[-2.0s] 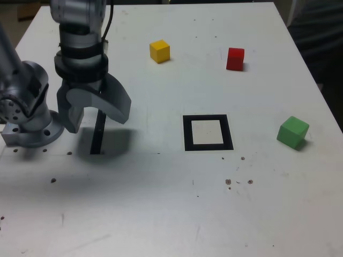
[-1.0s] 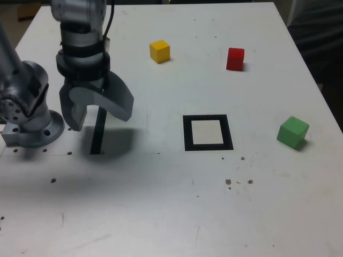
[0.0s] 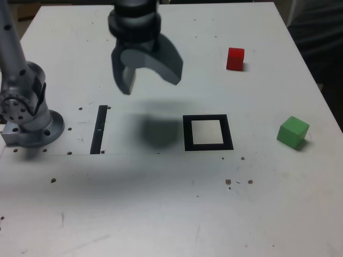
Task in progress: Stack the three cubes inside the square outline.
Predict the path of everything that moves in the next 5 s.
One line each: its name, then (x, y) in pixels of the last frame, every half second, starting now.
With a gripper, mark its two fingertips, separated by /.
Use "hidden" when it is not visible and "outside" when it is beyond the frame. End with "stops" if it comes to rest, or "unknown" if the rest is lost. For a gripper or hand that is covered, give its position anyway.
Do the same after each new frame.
red cube: (235, 59) (235, 59) (235, 59) (235, 59) (235, 59) (235, 59) (233, 59) (230, 59) (221, 55) (205, 63) (198, 87)
gripper: (178, 95)/(132, 89) (203, 80)/(159, 73) (228, 68)/(187, 61) (243, 62)/(206, 54) (253, 65)/(218, 57) (248, 68)/(223, 62) (236, 65)/(224, 62) (236, 66)/(224, 63) (227, 62)/(214, 58) (213, 70)/(199, 67) (202, 92)/(187, 90)

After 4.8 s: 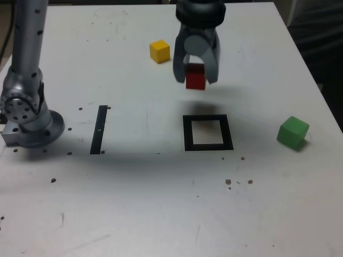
red cube: (196, 77) (201, 102) (201, 111) (201, 120) (202, 125) stops
gripper: (204, 83)/(189, 81) (209, 108)/(193, 106) (208, 121)/(192, 119) (213, 129)/(192, 127) (234, 130)/(189, 125) (220, 112)/(175, 109) (193, 75)/(152, 74) (174, 47)/(138, 48) (174, 46)/(141, 46) (174, 59)/(145, 57) (159, 59)/(151, 58)

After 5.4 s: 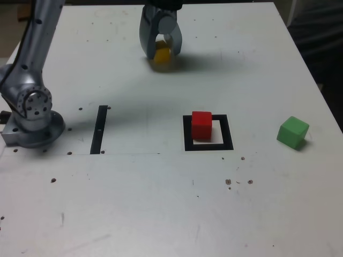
yellow cube: (161, 52) (168, 53) (175, 54) (181, 59) (181, 80) (189, 92) (197, 104) (203, 110) stops
gripper: (161, 59)/(152, 58) (163, 60)/(154, 59) (175, 56)/(165, 54) (186, 68)/(175, 66) (186, 89)/(173, 86) (195, 105)/(182, 102) (202, 114)/(189, 111) (238, 125)/(190, 112) (234, 117)/(187, 105) (245, 94)/(196, 83) (278, 99)/(231, 82)

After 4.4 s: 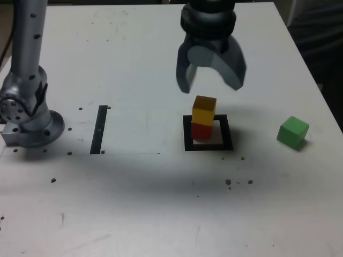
green cube: (293, 132) (293, 132) (293, 132) (293, 132) (293, 132) (292, 132) (287, 126) (280, 118) (252, 79) (218, 71) (200, 78)
gripper: (239, 98)/(191, 87) (271, 96)/(224, 80) (296, 109)/(252, 88) (310, 140)/(267, 113) (309, 156)/(273, 131) (287, 141)/(275, 133) (286, 141)/(275, 133) (281, 133)/(269, 125) (259, 89)/(245, 83) (225, 82)/(210, 79) (206, 92)/(191, 89)

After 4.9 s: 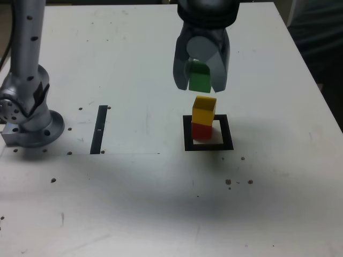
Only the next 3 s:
green cube: (200, 77) (202, 83) (204, 89) (206, 93) stops
gripper: (207, 89)/(192, 86) (208, 98)/(193, 95) (238, 104)/(192, 96) (240, 106)/(190, 97) (221, 80)/(169, 74) (148, 92)/(99, 83) (120, 118)/(73, 108)

